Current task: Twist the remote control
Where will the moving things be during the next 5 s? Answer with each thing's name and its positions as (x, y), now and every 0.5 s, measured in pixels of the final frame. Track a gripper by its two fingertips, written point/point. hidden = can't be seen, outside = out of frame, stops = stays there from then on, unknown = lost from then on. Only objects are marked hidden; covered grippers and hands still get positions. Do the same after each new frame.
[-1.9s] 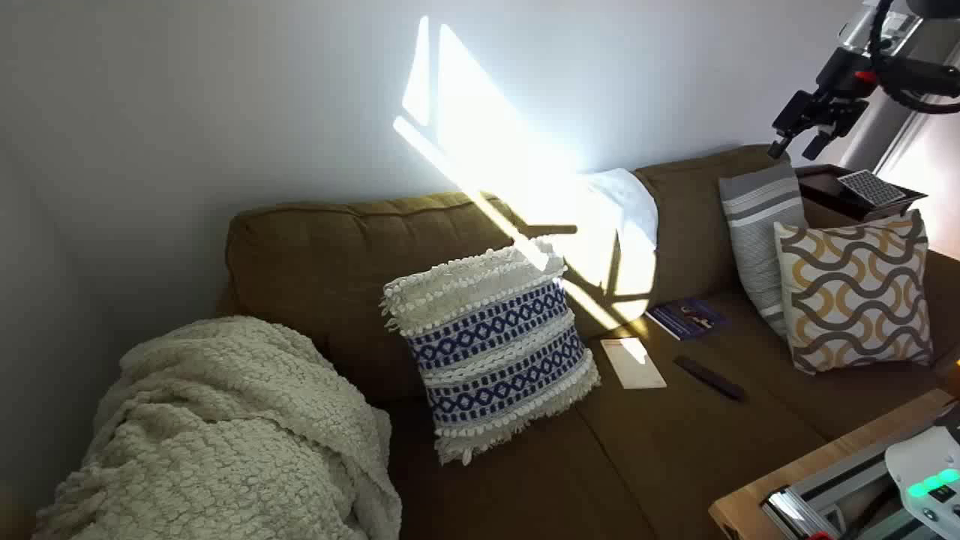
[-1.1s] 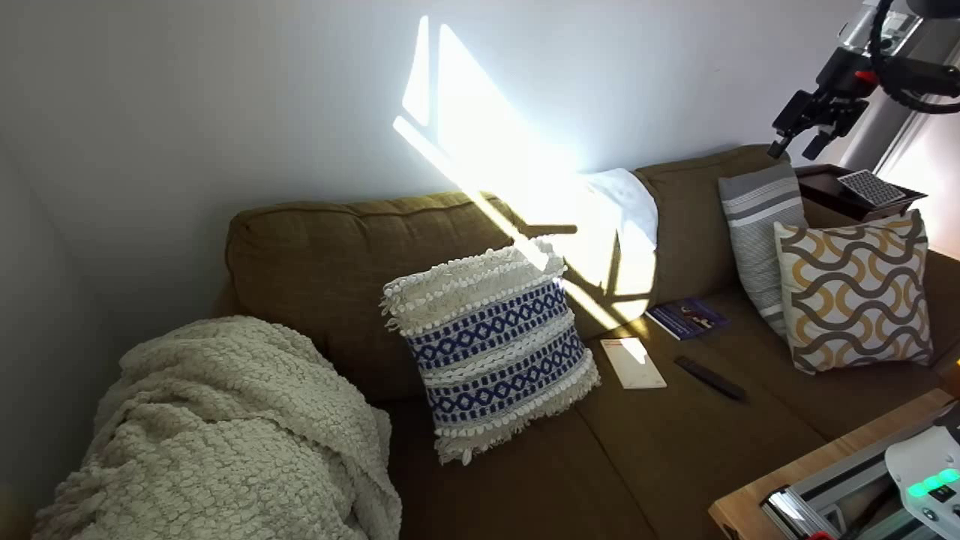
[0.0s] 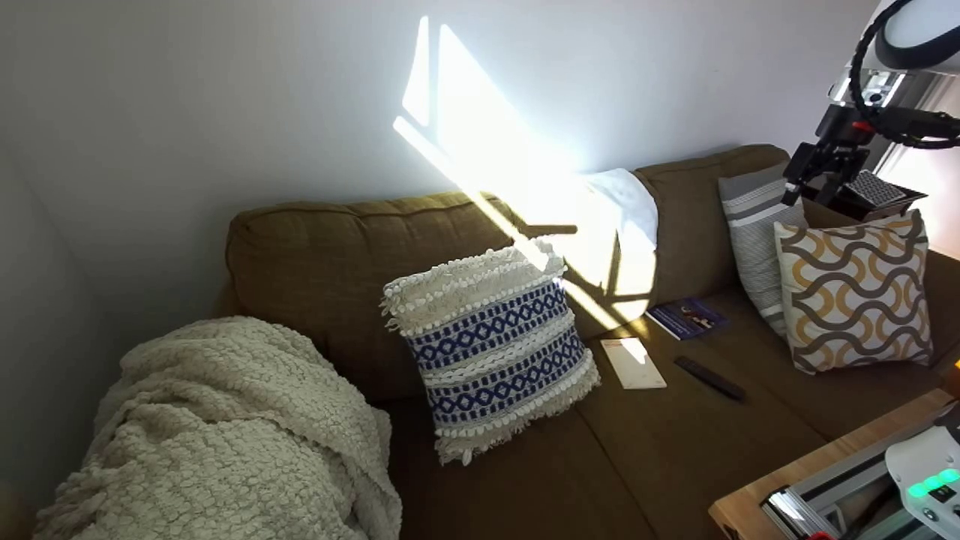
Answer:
gripper: (820, 204)/(788, 205) (819, 202)/(787, 203) (819, 202)/(787, 203) (819, 203)/(787, 204) (797, 245)/(767, 247) (774, 274)/(748, 280) (770, 281)/(745, 288) (770, 281)/(745, 288) (770, 281)/(745, 288) (770, 281)/(745, 288) (773, 295)/(750, 303)

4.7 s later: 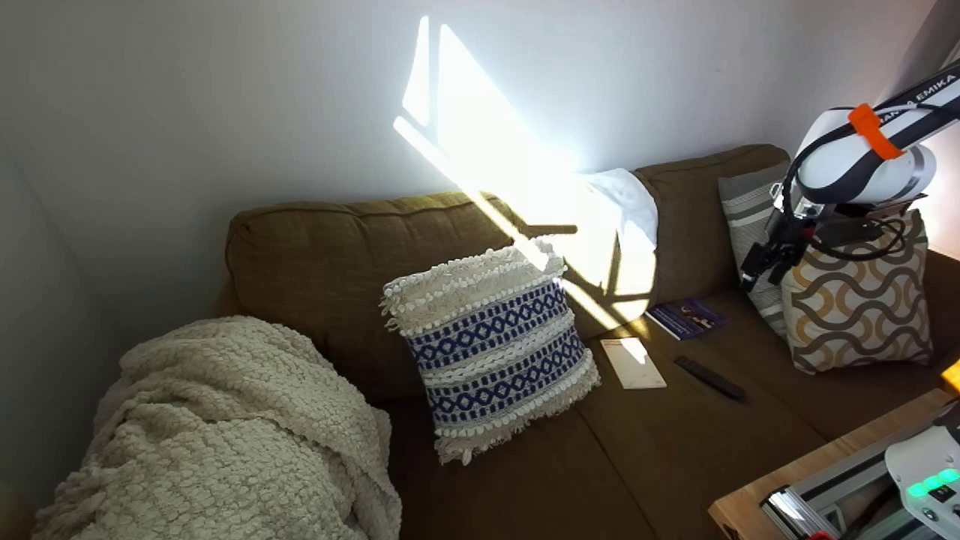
gripper: (771, 284)/(746, 291) (775, 306)/(755, 315) (773, 326)/(761, 340) (778, 353)/(768, 368) (776, 350)/(765, 365) (773, 354)/(765, 370) (753, 370)/(742, 385) (737, 376)/(726, 391) (732, 374)/(722, 389) (719, 372)/(709, 386) (711, 376)/(704, 384)

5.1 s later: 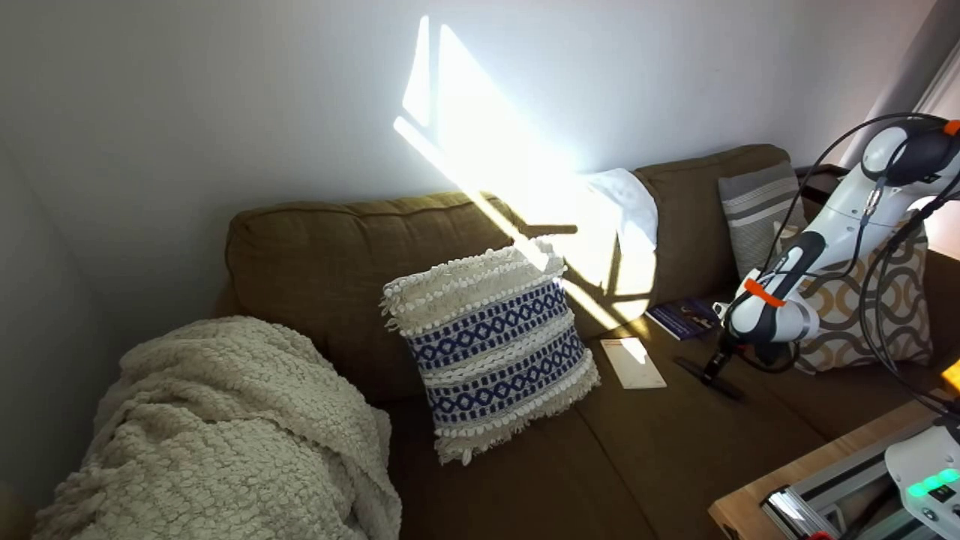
gripper: (711, 376)/(705, 384) (714, 373)/(704, 386) (710, 379)/(703, 388) (714, 378)/(705, 383) (716, 370)/(703, 369) (715, 372)/(698, 367) (709, 380)/(692, 372) stops

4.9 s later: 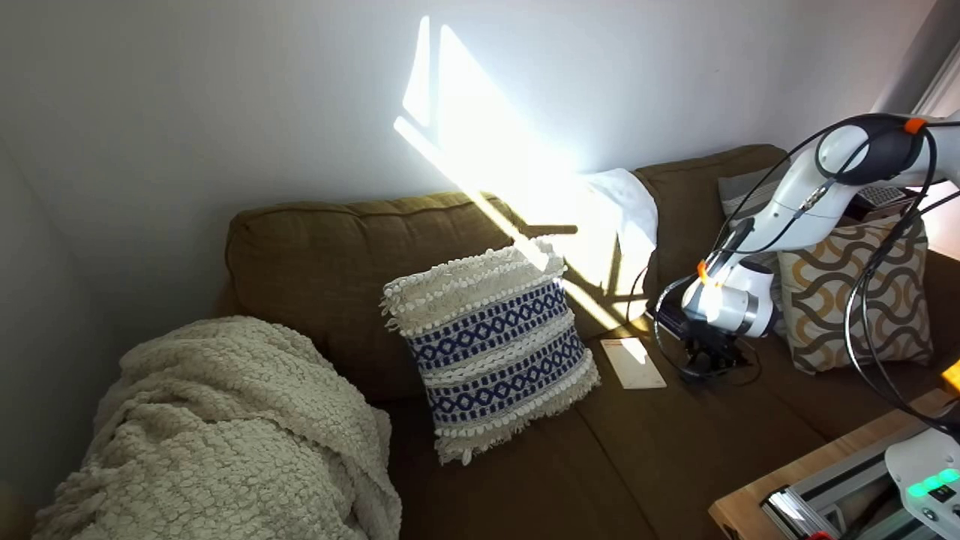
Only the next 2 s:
gripper: (705, 378)/(690, 367) (706, 367)/(681, 348) (717, 360)/(685, 345) (745, 358)/(712, 349) (763, 345)/(730, 345)

